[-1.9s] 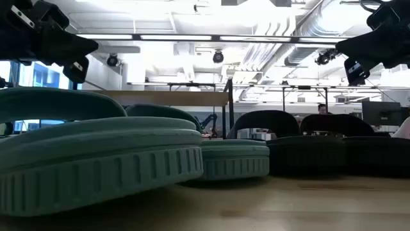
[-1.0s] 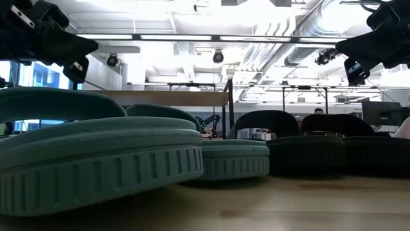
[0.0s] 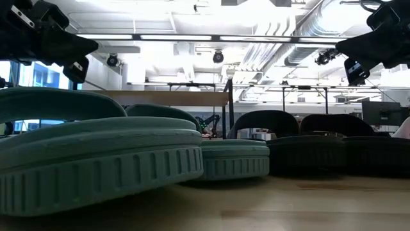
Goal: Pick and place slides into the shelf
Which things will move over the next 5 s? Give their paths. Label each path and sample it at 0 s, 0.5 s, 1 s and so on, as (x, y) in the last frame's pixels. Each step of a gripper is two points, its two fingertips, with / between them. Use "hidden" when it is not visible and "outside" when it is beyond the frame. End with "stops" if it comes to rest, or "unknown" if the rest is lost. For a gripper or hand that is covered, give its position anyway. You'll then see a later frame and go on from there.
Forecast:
robot's left gripper: (97, 39)/(97, 39) (97, 39)/(97, 39) (97, 39)/(97, 39) (97, 34)/(97, 34) outside (88, 9)/(88, 9) (88, 12)/(88, 12) (88, 15)/(88, 15) (90, 17)/(90, 17) stops
robot's right gripper: (337, 45)/(337, 45) (337, 45)/(337, 45) (337, 45)/(337, 45) (332, 44)/(332, 44) (329, 29)/(329, 29) outside outside outside outside outside (329, 66)/(329, 66)

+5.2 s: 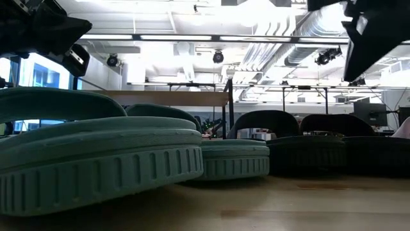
black slide sandal: (364, 146) (364, 146) (364, 146) (364, 146) (364, 145) (364, 144) (350, 107) (272, 10) (222, 9) (209, 34) (205, 68)
robot's left gripper: (90, 18)/(90, 18) (91, 18)/(91, 18) (92, 19)/(92, 19) (92, 19)/(92, 19) (92, 20)/(92, 19) (92, 20)/(92, 20) (92, 20)/(92, 20) (92, 20)/(92, 20) (94, 21)/(94, 21) (96, 33)/(96, 33) (101, 37)/(101, 37)
robot's right gripper: (351, 82)/(351, 82) (349, 87)/(347, 80) (356, 120)/(354, 110) (344, 122)/(343, 112) (329, 130)/(327, 120) (333, 137)/(333, 131) (335, 107)/(335, 107) (264, 9)/(264, 9) (213, 7)/(213, 7) (205, 63)/(205, 63) (203, 76)/(203, 76)

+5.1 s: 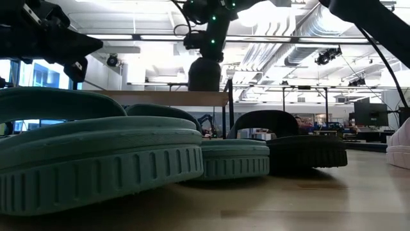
black slide sandal: (204, 74) (207, 81) stops
robot's right gripper: (204, 78)/(204, 78) (207, 85)/(207, 85) (208, 85)/(208, 85) (209, 86)/(210, 86) (207, 90)/(209, 86) (205, 88)/(207, 83) (207, 82)/(209, 78) (210, 58)/(211, 55) outside (232, 20)/(230, 15) (254, 85)/(253, 75)

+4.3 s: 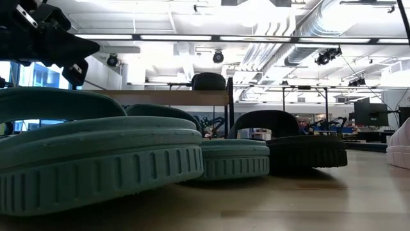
black slide sandal: (287, 143) (287, 143) (287, 143) (287, 143) (287, 143) (281, 132) (251, 77) (221, 23) (196, 19) (176, 50) (171, 68)
robot's right gripper: outside (228, 89)/(226, 79) (286, 68)/(287, 62) (285, 110)/(285, 100) (269, 118)/(268, 109) (269, 132)/(269, 122) (268, 123)/(268, 122) outside outside (179, 41)/(179, 41) (178, 63)/(178, 63)

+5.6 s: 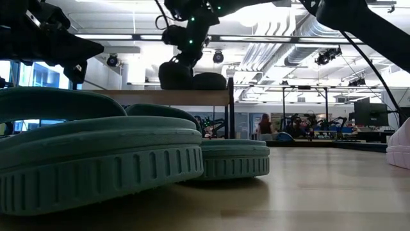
robot's left gripper: (103, 43)/(103, 43) (103, 43)/(103, 42) (103, 42)/(103, 42) (102, 42)/(102, 42) (102, 42)/(102, 42) (102, 42)/(102, 42) (102, 42)/(102, 42) (88, 20)/(88, 19) outside outside outside
robot's right gripper: (183, 73)/(183, 73) (183, 79)/(183, 79) (182, 80)/(183, 79) (179, 82)/(182, 78) (179, 83)/(183, 77) (178, 77)/(182, 71) (177, 71)/(181, 64) (184, 44)/(187, 38) (212, 15)/(216, 8) outside outside

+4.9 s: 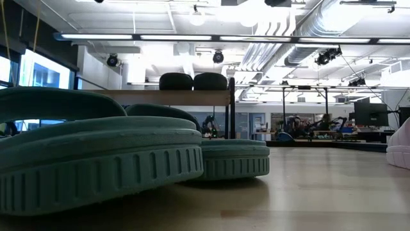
teal slide sandal: (86, 151) (86, 151) (86, 151) (86, 151) (86, 151) (86, 151) (59, 143) (44, 140) stops
teal slide sandal: (193, 147) (193, 147) (193, 147) (193, 147) (193, 147) (193, 147) (188, 147) (185, 148) stops
robot's left gripper: outside outside (104, 22)/(102, 21) outside (40, 40)/(33, 39) (46, 58)/(39, 55) (51, 102)/(47, 105) (53, 101)/(52, 102) (53, 92)/(53, 92) (17, 55)/(17, 55) (11, 54)/outside
robot's right gripper: (265, 5)/(269, 8) (297, 5)/(292, 15) (300, 13)/(295, 19) (298, 24)/(295, 27) (285, 41)/(285, 44) (284, 45)/(284, 47) (284, 45)/(284, 46) (284, 46)/(284, 47) (284, 46)/(284, 47) (285, 46)/(284, 47) (287, 48)/(286, 50)

